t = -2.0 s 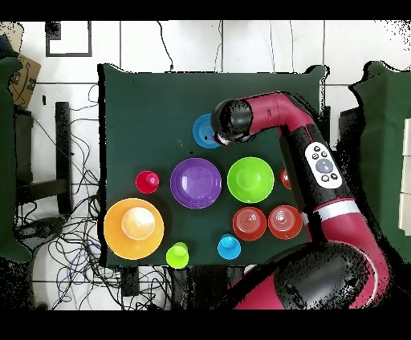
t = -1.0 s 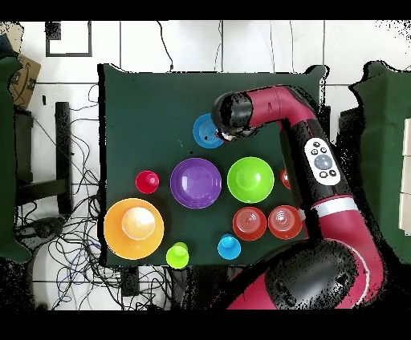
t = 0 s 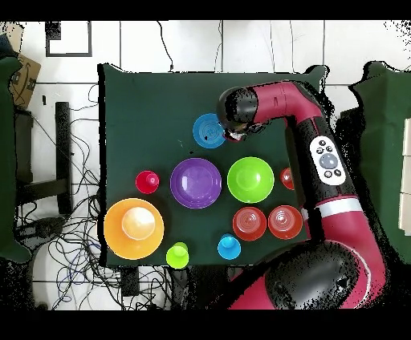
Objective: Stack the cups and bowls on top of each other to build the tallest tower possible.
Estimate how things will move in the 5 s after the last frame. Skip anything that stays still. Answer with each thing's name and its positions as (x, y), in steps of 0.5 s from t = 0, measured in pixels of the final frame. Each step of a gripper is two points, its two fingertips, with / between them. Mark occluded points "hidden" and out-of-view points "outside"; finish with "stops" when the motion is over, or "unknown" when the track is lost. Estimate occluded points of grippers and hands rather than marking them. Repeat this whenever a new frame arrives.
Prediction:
gripper: (235, 136)/(239, 124) (236, 135)/(240, 124) (236, 140)/(241, 129) (233, 148)/(237, 137) (229, 152)/(233, 142) (220, 152)/(225, 142) (223, 152)/(228, 142) (235, 151)/(240, 141) (238, 151)/(244, 140) (239, 151)/(245, 141) (248, 153)/(253, 142)

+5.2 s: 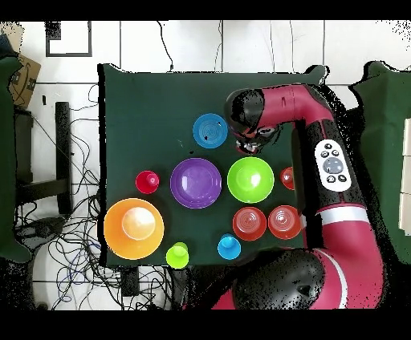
green bowl: (250, 180) (250, 180) (250, 180) (250, 180) (250, 180) (249, 182) (247, 187) (243, 189) (243, 187) (245, 177) (253, 167)
gripper: (251, 152)/(257, 141) (255, 152)/(260, 141) (260, 158)/(265, 147) (261, 161)/(266, 150) (257, 169)/(261, 159) (251, 175)/(256, 166) (246, 175)/(248, 171) (246, 173)/(246, 173) (247, 172)/(247, 172) (257, 165)/(257, 165) (267, 154)/(267, 154)

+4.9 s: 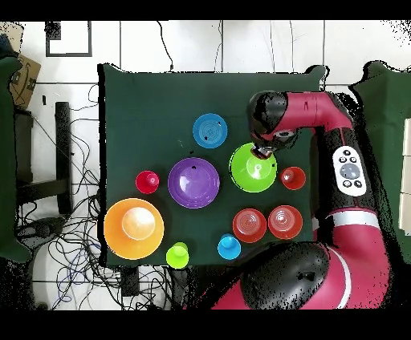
green bowl: (253, 167) (250, 160) (249, 153) (247, 150) (237, 144) (227, 149) (224, 148) (221, 146) (210, 143) (203, 142) (201, 140)
gripper: (266, 155)/(266, 155) (263, 148)/(263, 148) (260, 141)/(260, 141) (259, 138)/(259, 138) (250, 132)/(250, 132) (238, 137)/(238, 137) (235, 137)/(235, 137) (233, 134)/(233, 134) (222, 130)/(222, 130) (214, 130)/(214, 130) (214, 129)/(214, 129)

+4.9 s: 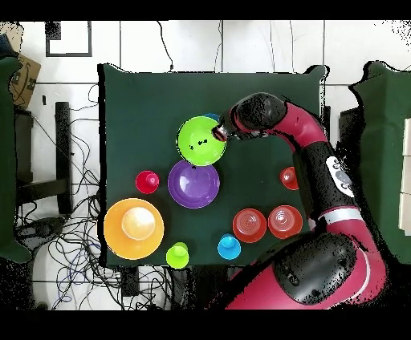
green bowl: (202, 141) (200, 139) (200, 139) (206, 139) (208, 138) (211, 136) (212, 135) (212, 135) (214, 133) stops
gripper: (214, 130)/(214, 130) (212, 127)/(212, 127) (212, 127)/(212, 127) (215, 125)/(215, 125) (220, 125)/(220, 125) (228, 125)/(228, 125) stops

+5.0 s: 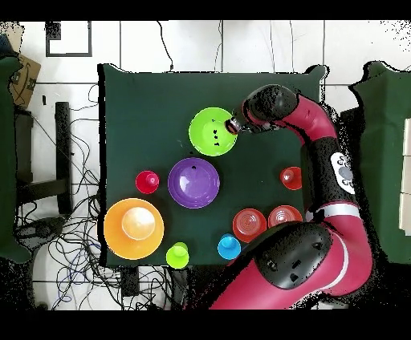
green bowl: (213, 132) (213, 132) (213, 132) (212, 132) (213, 133) (215, 132) (225, 127) (232, 120) (234, 119) (227, 125) (229, 136)
gripper: (228, 124)/(228, 124) (228, 124)/(228, 124) (226, 126)/(228, 124) (219, 134)/(227, 127) (220, 133)/(227, 126) (221, 130)/(229, 122) (233, 118)/(240, 109) (245, 104)/(254, 94) (249, 105)/(257, 95) (243, 132)/(250, 123) (241, 143)/(248, 134)

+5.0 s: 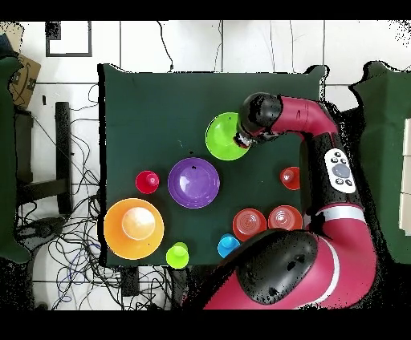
gripper: (241, 143)/(248, 134) (245, 142)/(252, 133) (249, 132)/(256, 122) (248, 118)/(257, 108) (248, 115)/(256, 104) (265, 124)/(272, 112) (289, 121)/(295, 107) (302, 114)/(309, 99) (291, 122)/(298, 108) (281, 132)/(288, 119) (272, 138)/(278, 125)

